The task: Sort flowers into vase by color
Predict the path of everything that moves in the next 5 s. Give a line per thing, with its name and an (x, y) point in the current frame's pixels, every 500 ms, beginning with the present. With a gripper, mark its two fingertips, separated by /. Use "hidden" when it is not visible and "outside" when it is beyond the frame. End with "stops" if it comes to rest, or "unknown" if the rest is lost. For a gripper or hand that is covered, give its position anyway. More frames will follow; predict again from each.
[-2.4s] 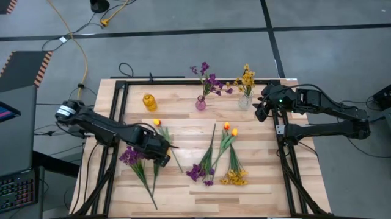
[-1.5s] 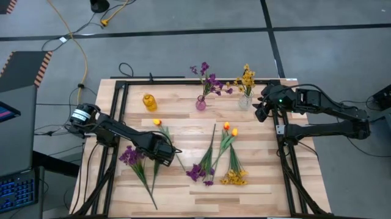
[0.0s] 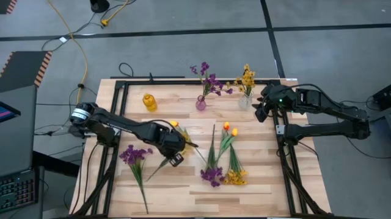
yellow flower bunch: (175, 147) (196, 130) (214, 116) (219, 112) (220, 112) (218, 113) (218, 113) (224, 112) (242, 104) (257, 93) (265, 85)
robot's left gripper: (173, 154)/(174, 154) (185, 141)/(185, 142) (214, 120)/(214, 121) (219, 117)/(219, 118) (218, 119)/(218, 120) (219, 119)/(219, 119) (218, 119)/(219, 119) (218, 117)/(219, 124) (211, 114)/(212, 123) stops
robot's right gripper: (252, 106)/(257, 100) (249, 109)/(254, 103) (242, 116)/(244, 108) (229, 119)/(229, 109) (219, 118)/(219, 108) (211, 118)/(212, 108) (211, 116)/(211, 111) (217, 114)/(217, 113) (237, 106)/(238, 104) (254, 91)/(255, 90) (260, 83)/(261, 82)

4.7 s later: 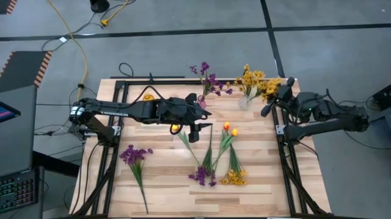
yellow flower bunch: (263, 89) (266, 83) (264, 80) (260, 84) (254, 86) (254, 86) (254, 85) (254, 85) (258, 87) (259, 90) (259, 91)
robot's left gripper: (211, 114)/(212, 123) (211, 114)/(212, 123) (211, 114)/(212, 123) (211, 114)/(212, 123) (211, 114)/(212, 123) (211, 114)/(212, 123) (211, 115)/(212, 123) (211, 115)/(212, 123) (211, 115)/(212, 123) (210, 115)/(211, 124) (193, 120)/(196, 126)
robot's right gripper: (258, 87)/(259, 86) (261, 80)/(263, 79) (260, 78)/(261, 77) (256, 82)/(257, 81) (251, 84)/(253, 83) (251, 84)/(254, 82) (248, 86)/(256, 80) (254, 88)/(264, 83) (255, 95)/(263, 90) (259, 93)/(267, 88) (259, 110)/(265, 104)

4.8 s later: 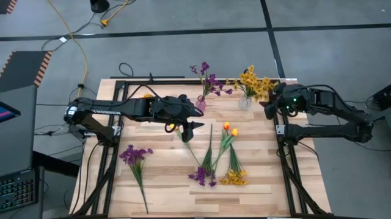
yellow tulip: (185, 141) (185, 141) (185, 141) (185, 141) (185, 141) (186, 141) (187, 139) (188, 130) (180, 112) (159, 89) (149, 75)
purple flower bunch: (205, 167) (205, 167) (205, 167) (205, 167) (205, 167) (205, 167) (200, 168) (192, 170) stops
robot's left gripper: (201, 116)/(203, 124) (181, 124)/(186, 128) (174, 133)/(180, 135) (178, 138)/(184, 138) (182, 142)/(187, 141) (185, 141)/(190, 141) (187, 141)/(187, 141) (192, 135)/(192, 135) (187, 116)/(187, 116) (164, 92)/(164, 92) (152, 77)/(152, 77)
robot's right gripper: (259, 103)/(266, 97) (260, 115)/(266, 109) (263, 118)/(269, 112) stops

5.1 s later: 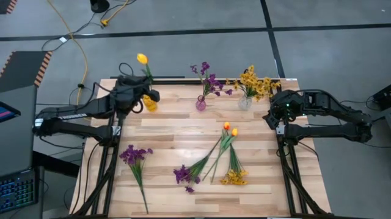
yellow tulip: (147, 72) (138, 65) (139, 66) (139, 64) (141, 64) (143, 67) (145, 71) (148, 75) (148, 78) (148, 81) (149, 84)
robot's left gripper: (150, 75)/(150, 75) (142, 69)/(142, 69) (142, 70)/(142, 70) (142, 69)/(142, 69) (142, 68)/(143, 68) (150, 72)/(150, 72) (152, 74)/(152, 74) (148, 80)/(148, 80) (149, 82)/(149, 82) (148, 81)/(151, 82) (146, 80)/(151, 83)

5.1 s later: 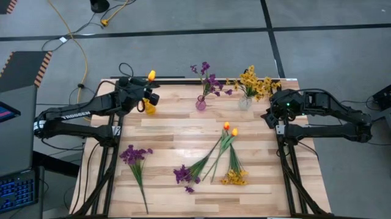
purple flower bunch: (193, 170) (193, 170) (193, 170) (193, 170) (193, 170) (193, 170) (193, 170) (193, 167) (194, 158) (197, 144) (197, 129)
yellow tulip: (224, 148) (224, 148) (224, 148) (224, 148) (224, 148) (224, 148) (224, 148) (226, 150) (230, 153) stops
orange tulip: (222, 145) (222, 145) (222, 145) (222, 145) (222, 145) (222, 145) (222, 145) (225, 147) (230, 146) (233, 141) (233, 141)
robot's left gripper: (146, 80)/(151, 83) (145, 87)/(149, 91) (149, 98)/(152, 102) (150, 99)/(152, 103) (153, 100)/(156, 104) (163, 106)/(165, 110) (169, 113)/(170, 118) (170, 122)/(171, 127) stops
robot's right gripper: (260, 117)/(266, 111) (259, 116)/(265, 110) (249, 124)/(251, 116) (230, 146)/(229, 135) (215, 161)/(212, 150) (207, 166)/(204, 155) (205, 168)/(202, 158) (204, 164)/(203, 161) (206, 160)/(205, 158) (210, 143)/(210, 141) (208, 132)/(208, 130)

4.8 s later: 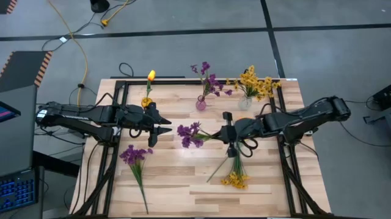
purple flower bunch: (199, 136) (195, 119) (198, 109) (198, 105) (197, 105) (195, 105) (191, 105) (187, 105) stops
robot's left gripper: (171, 124)/(172, 129) (173, 122)/(174, 128) (178, 115)/(178, 122) (191, 111)/(192, 118) (195, 109)/(197, 116) (196, 110)/(197, 116) (195, 107)/(198, 117) (195, 107)/(198, 116) (196, 109)/(197, 112) stops
robot's right gripper: (212, 138)/(212, 136) (204, 125)/(204, 123) (204, 117)/(204, 114) (204, 115)/(204, 113) (204, 114)/(205, 112) (201, 116)/(201, 113) (197, 115)/(197, 112) (193, 115)/(193, 113) (192, 114)/(193, 111) (192, 114)/(193, 111) (193, 118)/(196, 108)

